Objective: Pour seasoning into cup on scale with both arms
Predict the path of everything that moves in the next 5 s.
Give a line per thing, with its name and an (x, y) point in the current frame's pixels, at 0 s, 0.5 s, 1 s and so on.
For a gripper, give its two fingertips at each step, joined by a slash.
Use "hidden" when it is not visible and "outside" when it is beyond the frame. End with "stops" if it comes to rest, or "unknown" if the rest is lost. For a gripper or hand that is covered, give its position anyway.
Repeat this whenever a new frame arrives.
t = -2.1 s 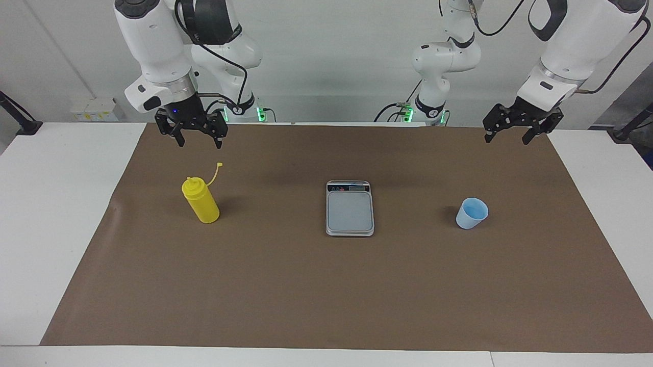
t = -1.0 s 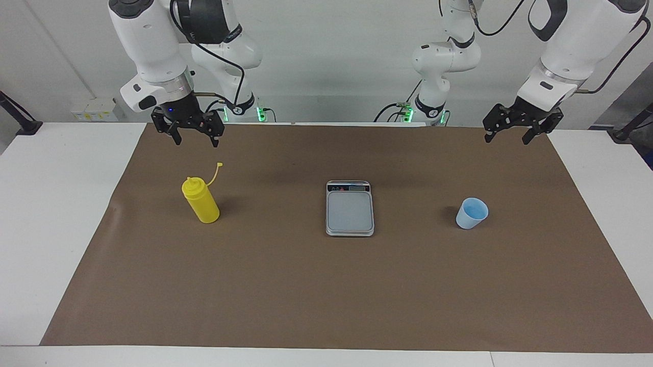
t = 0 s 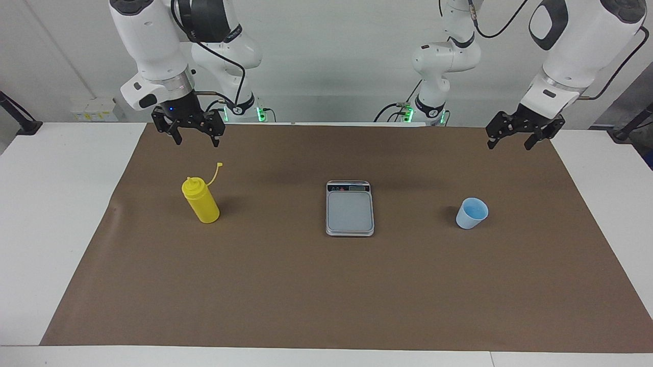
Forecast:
light blue cup: (471, 213) (471, 213) (471, 213) (471, 213) (472, 213) (476, 214) (477, 210) (424, 202) (378, 200) (357, 201) (351, 203)
robot's left gripper: (493, 147)/(528, 147) (494, 182)/(524, 179) (486, 206)/(512, 200) (478, 214)/(501, 207) (476, 215)/(496, 208) (485, 214)/(486, 214) (491, 209)/(492, 209) (431, 202)/(432, 201) (386, 199)/(387, 199) (364, 202)/(365, 202) (361, 203)/(362, 203)
robot's right gripper: (181, 142)/(215, 144) (178, 142)/(213, 145) (178, 142)/(212, 145) (178, 142)/(212, 145) (174, 142)/(208, 145) (174, 142)/(208, 145) (172, 141)/(205, 146) (151, 142)/(179, 153) (139, 173)/(157, 192) (149, 184)/(159, 207) (166, 188)/(173, 211)

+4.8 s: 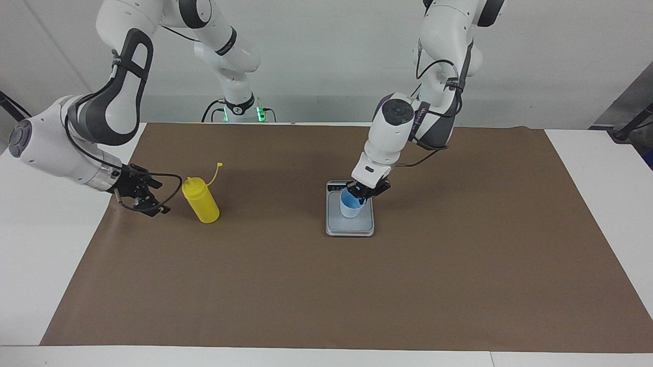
yellow squeeze bottle: (201, 200) (201, 200) (203, 196) (202, 199) (202, 200) (202, 200) (199, 201) (211, 210) (261, 218) (297, 223) (312, 230)
robot's left gripper: (361, 202)/(362, 202) (361, 203)/(362, 203) (355, 204)/(370, 202) (404, 197)/(433, 192) (462, 175)/(494, 175) (481, 154)/(516, 155) (480, 145)/(515, 146) (482, 139)/(517, 140) stops
robot's right gripper: (159, 187)/(167, 210) (182, 188)/(187, 210) (195, 184)/(198, 207) (197, 187)/(198, 210) (201, 189)/(201, 212) (209, 193)/(209, 213) (204, 197)/(203, 212) (214, 211)/(209, 224) (262, 224)/(258, 233) (300, 226)/(298, 230) (312, 236)/(318, 235)

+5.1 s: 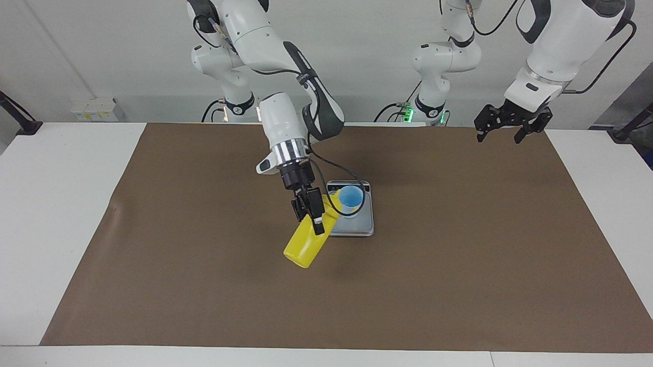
yellow squeeze bottle: (313, 231) (321, 230) (326, 238) (333, 243) (331, 242) (317, 237) (295, 237) (273, 245) (244, 253) (227, 254) (213, 251)
robot's right gripper: (313, 237)/(320, 235) (317, 236)/(328, 233) (321, 244)/(333, 242) (327, 247)/(341, 244) (328, 247)/(342, 245) (320, 243)/(331, 241) (295, 242)/(300, 241) (273, 250)/(281, 250) (242, 257)/(253, 257) (226, 257)/(240, 256) (212, 255)/(225, 254)

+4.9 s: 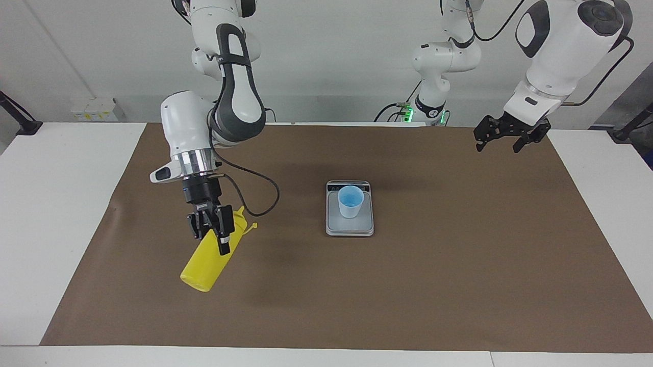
yellow squeeze bottle: (213, 252) (211, 244) (195, 234) (194, 203) (195, 176) (200, 179) (202, 195) (201, 206) (199, 211) stops
robot's right gripper: (213, 255)/(225, 254) (212, 250)/(224, 249) (192, 238)/(206, 236) (186, 211)/(201, 212) (194, 177)/(206, 180) (206, 175)/(211, 186) (204, 191)/(203, 205) (213, 207)/(209, 221) (191, 198)/(183, 223) (164, 188)/(169, 206) (143, 182)/(163, 194)

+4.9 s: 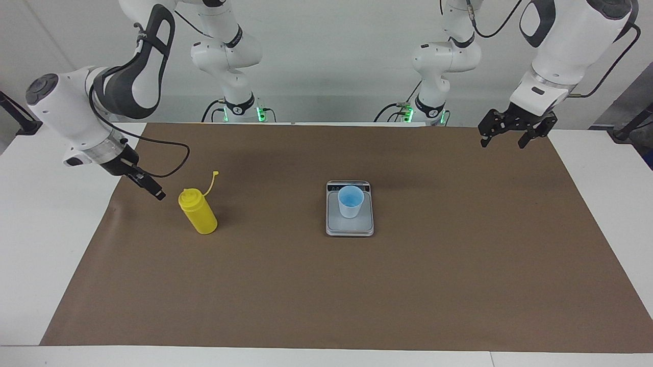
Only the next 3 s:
robot's right gripper: (144, 184)/(162, 197) (154, 166)/(184, 172) (143, 155)/(175, 160) (144, 153)/(176, 159) (137, 141)/(170, 148) (141, 141)/(174, 148) (151, 139)/(186, 144)

